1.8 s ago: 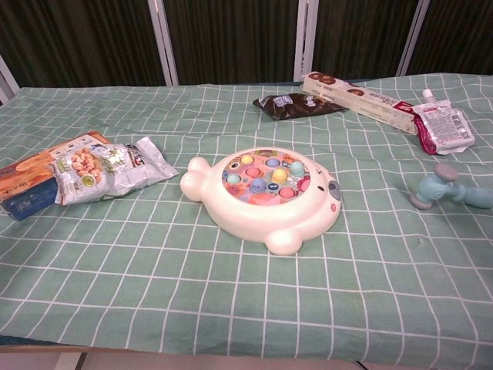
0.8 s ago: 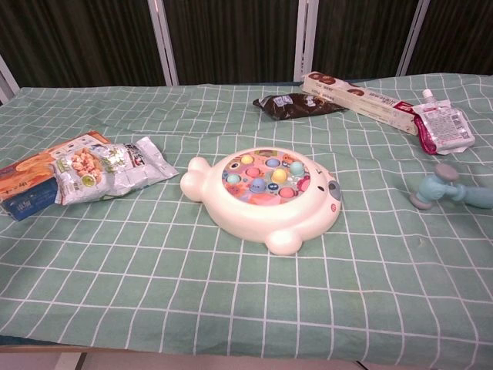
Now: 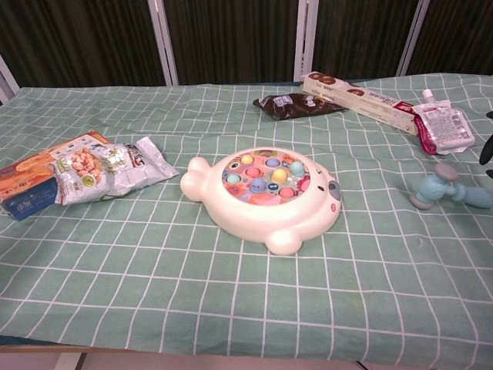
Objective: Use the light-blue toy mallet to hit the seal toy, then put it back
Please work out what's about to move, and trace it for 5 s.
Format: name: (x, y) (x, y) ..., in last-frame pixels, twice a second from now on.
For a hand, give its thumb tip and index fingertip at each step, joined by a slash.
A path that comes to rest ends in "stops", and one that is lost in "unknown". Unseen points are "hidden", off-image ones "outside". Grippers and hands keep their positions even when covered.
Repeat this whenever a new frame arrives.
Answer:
light-blue toy mallet: (454, 191) (454, 191) (454, 191) (454, 191) (454, 191) (454, 191) (454, 191) (454, 192) (454, 190) (454, 176) (456, 127)
right robot hand: (486, 172)/(481, 163) (473, 178)/(467, 168) (463, 187)/(458, 175) (456, 190)/(452, 172) (450, 194)/(448, 171) (449, 194)/(448, 172) (446, 195)/(446, 172) (443, 194)/(445, 171) (443, 192)/(448, 171) (441, 177)/(447, 159) (442, 125)/(450, 108)

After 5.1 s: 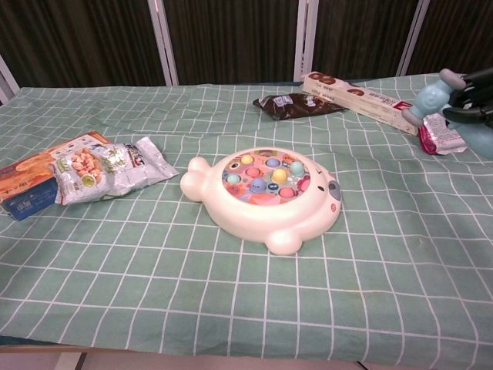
light-blue toy mallet: (457, 116) (402, 96) (339, 130) (296, 153) (288, 161) (293, 157) (302, 152) (309, 156) (322, 142) (328, 147) (331, 142)
right robot hand: (443, 113)/(451, 96) (384, 96)/(389, 80) (320, 132)/(323, 117) (276, 156)/(279, 142) (269, 164)/(272, 150) (274, 159)/(277, 146) (283, 154)/(286, 141) (290, 159)/(293, 146) (303, 144)/(307, 131) (308, 149)/(312, 136) (311, 144)/(316, 131)

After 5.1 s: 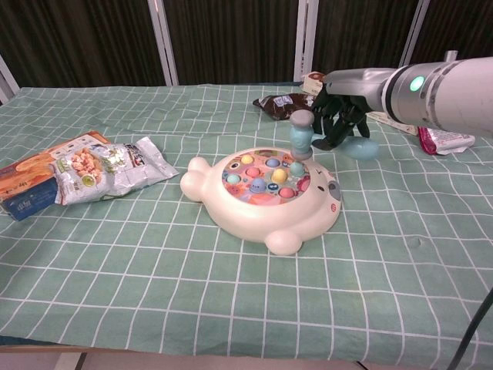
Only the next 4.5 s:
light-blue toy mallet: (331, 140) (402, 142) (476, 192) (458, 194) (457, 197) (461, 199) stops
right robot hand: (312, 143)/(317, 129) (382, 143)/(386, 126) (466, 194)/(465, 174) (446, 200)/(445, 177) (445, 201)/(444, 179) (452, 205)/(445, 178) (458, 206)/(447, 176) (468, 205)/(450, 174) (491, 196)/(467, 173) outside

